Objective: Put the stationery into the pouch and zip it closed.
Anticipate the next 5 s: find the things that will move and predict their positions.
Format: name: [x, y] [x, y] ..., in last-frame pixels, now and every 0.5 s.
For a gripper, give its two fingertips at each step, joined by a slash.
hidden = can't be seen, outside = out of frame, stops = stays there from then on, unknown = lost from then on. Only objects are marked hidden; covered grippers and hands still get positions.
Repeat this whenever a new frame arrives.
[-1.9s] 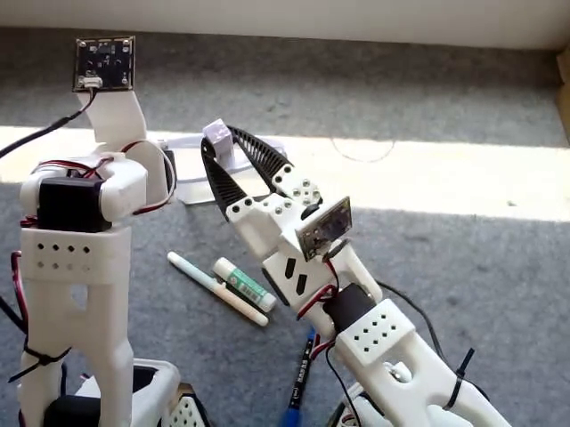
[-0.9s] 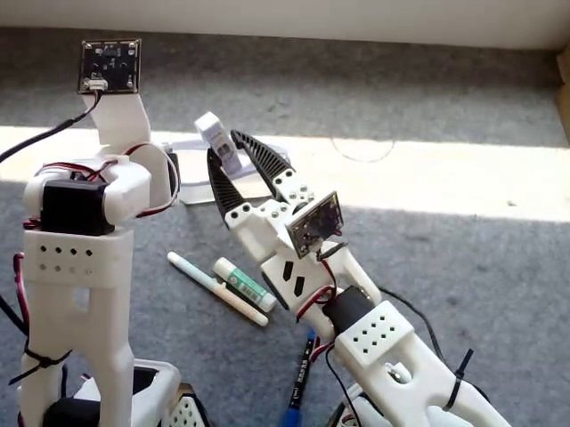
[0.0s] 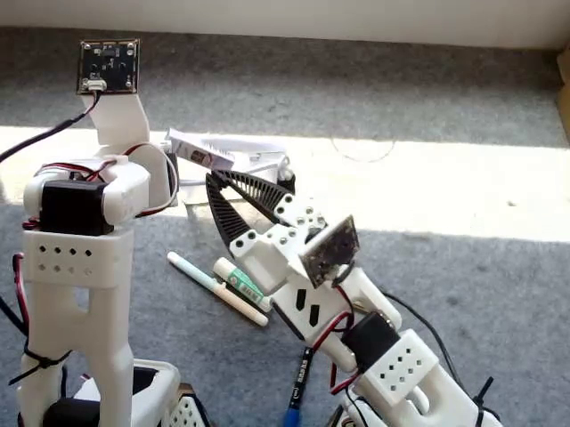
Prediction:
translucent zipper pouch: [224, 169] [224, 169] [223, 168] [221, 168] [213, 166] [202, 165] [200, 165] [184, 158] stops
lavender rectangular eraser: [200, 151] [199, 152] hidden hidden hidden hidden hidden [208, 184] hidden hidden hidden
left gripper: [165, 172]/[167, 161] [165, 172]/[167, 161] [165, 172]/[167, 161] [163, 172]/[165, 161] [154, 171]/[155, 160] [144, 172]/[143, 161] [142, 172]/[141, 162] [119, 169]/[115, 159] stops
right gripper: [208, 174]/[214, 171] [216, 153]/[221, 151] [219, 144]/[224, 142] [218, 142]/[224, 140] [242, 152]/[247, 150] [269, 209]/[274, 205] [284, 257]/[291, 250] [297, 283]/[310, 270] [299, 292]/[316, 277] [301, 297]/[318, 281] [302, 299]/[318, 283]

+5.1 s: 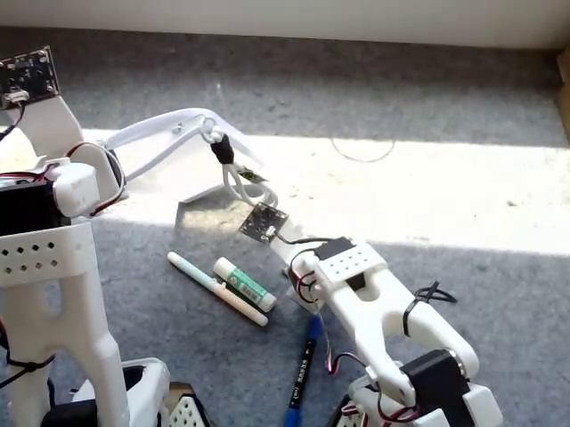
translucent zipper pouch: [182, 157] [182, 157] [182, 157] [198, 162] [216, 169] [227, 176] [233, 200] stops
beige pen: [324, 304] [326, 304] [340, 294] [355, 266] [361, 251] [358, 231] [365, 199] [337, 193] [313, 176] [267, 176] [220, 176]
left gripper: [116, 169]/[112, 158] [116, 169]/[112, 158] [116, 169]/[112, 158] [134, 169]/[132, 159] [157, 172]/[158, 161] [169, 177]/[171, 166] [178, 200]/[180, 189] stops
right gripper: [302, 299]/[318, 284] [310, 297]/[320, 287] [328, 284]/[338, 277] [345, 253]/[357, 249] [353, 234]/[364, 232] [354, 205]/[366, 205] [362, 162]/[377, 165] [330, 160]/[346, 162] [305, 148]/[326, 146] [254, 156]/[275, 148] [203, 163]/[225, 149]

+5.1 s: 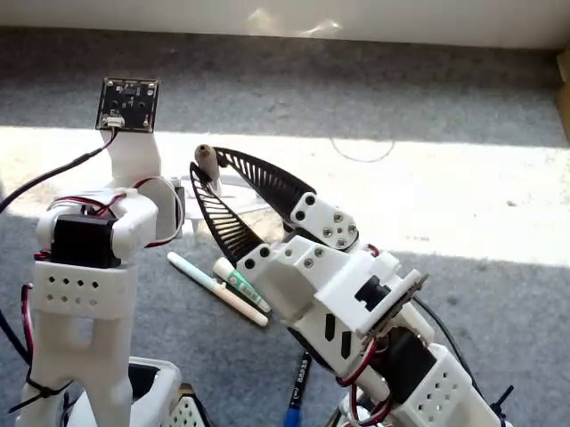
translucent zipper pouch: [232, 202] [231, 202] [230, 202] [231, 199] [232, 199] [232, 201] [237, 203] [240, 205] [228, 201] [191, 189] [166, 184]
lavender rectangular eraser: [213, 192] [213, 192] [213, 192] [213, 192] [213, 192] [213, 192] [214, 192] [214, 192] [208, 191] [169, 189] [147, 188]
beige pen: [211, 176] [213, 174] [214, 171] [222, 162] [233, 171] [243, 194] [253, 208] [253, 209] [243, 207] [203, 195] [183, 189]
left gripper: [175, 201]/[177, 190] [175, 201]/[176, 190] [174, 201]/[176, 190] [175, 201]/[177, 190] [176, 201]/[178, 190] [177, 201]/[179, 190] [181, 202]/[184, 192] [185, 204]/[187, 194] [171, 200]/[173, 189] [136, 191]/[134, 181] [115, 190]/[110, 180]
right gripper: [193, 165]/[215, 149] [192, 159]/[212, 146] [191, 153]/[209, 142] [200, 144]/[217, 135] [214, 157]/[229, 148] [228, 186]/[241, 175] [236, 202]/[252, 183] [240, 211]/[259, 190] [265, 228]/[287, 205] [256, 241]/[276, 215] [246, 255]/[267, 234]

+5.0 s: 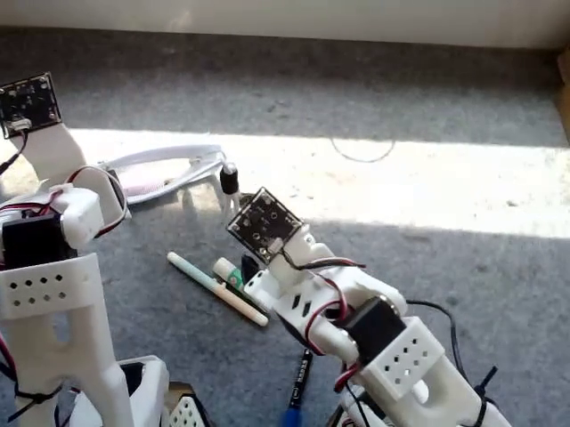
translucent zipper pouch: [166, 184] [157, 177] stops
lavender rectangular eraser: [147, 188] [136, 178] stops
beige pen: [183, 189] [171, 181] hidden hidden hidden hidden hidden hidden hidden hidden hidden
pastel blue and peach pen: [217, 288] [217, 288] [217, 288] [217, 289] [214, 292] [213, 294] [212, 295] [212, 296] [211, 297] stops
right gripper: [246, 255]/[267, 234] [224, 270]/[245, 249] [222, 281]/[241, 260] [229, 290]/[245, 270] [232, 293]/[248, 272] [237, 293]/[250, 272] [236, 294]/[249, 273] [234, 294]/[247, 273] [227, 293]/[239, 273] [229, 289]/[238, 272] [232, 286]/[242, 268]

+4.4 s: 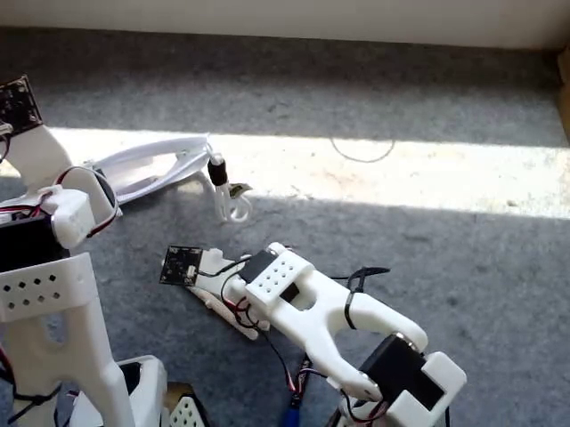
translucent zipper pouch: [157, 176] [159, 178] [161, 179] [165, 181] [177, 184] [190, 187] [195, 189] stops
lavender rectangular eraser: [135, 178] [137, 180] [138, 183] [141, 185] [152, 185] [163, 186] stops
green and white glue stick: hidden hidden hidden hidden hidden [252, 251] [244, 236] [230, 211] [217, 185] [215, 166] [222, 152]
left gripper: [106, 189]/[101, 180] [108, 189]/[103, 180] [109, 189]/[104, 180] [113, 190]/[108, 180] [124, 190]/[121, 180] [135, 190]/[133, 180] [140, 190]/[138, 180] stops
right gripper: [228, 289]/[238, 272] [231, 286]/[241, 269] [234, 283]/[244, 265] [236, 279]/[247, 260] [234, 269]/[250, 247] [232, 259]/[253, 234] [223, 237]/[245, 212] [209, 208]/[231, 184] [194, 179]/[217, 156] [199, 153]/[222, 137] [215, 129]/[241, 124]

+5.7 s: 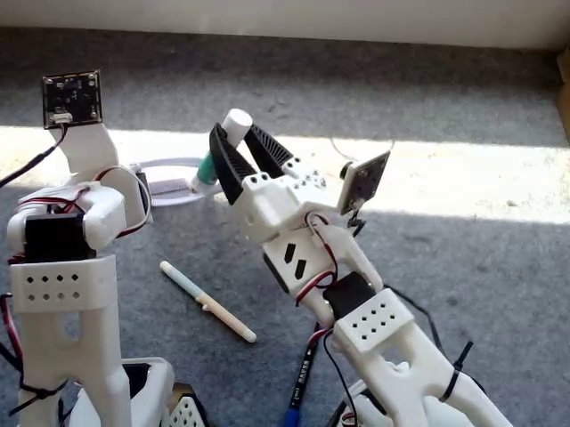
translucent zipper pouch: [196, 189] [195, 189] [196, 190] [193, 190] [179, 186] [172, 183] stops
lavender rectangular eraser: [167, 186] [168, 187] [169, 188] [168, 187] [156, 187] [150, 187] stops
beige pen: hidden hidden [207, 192] [205, 192] [191, 188] [184, 186] stops
green and white glue stick: [222, 150] [193, 178] [168, 192] [162, 191] [149, 190] [142, 190] stops
left gripper: [141, 190]/[139, 180] [140, 191]/[138, 180] [141, 191]/[139, 181] [138, 191]/[137, 181] [126, 191]/[123, 180] [119, 190]/[116, 180] stops
right gripper: [216, 125]/[243, 125] [187, 162]/[212, 141] [196, 186]/[213, 166] [219, 194]/[236, 176] [222, 213]/[239, 193] [231, 240]/[246, 222] [230, 277]/[244, 261] [221, 320]/[233, 302] [222, 325]/[234, 307] stops

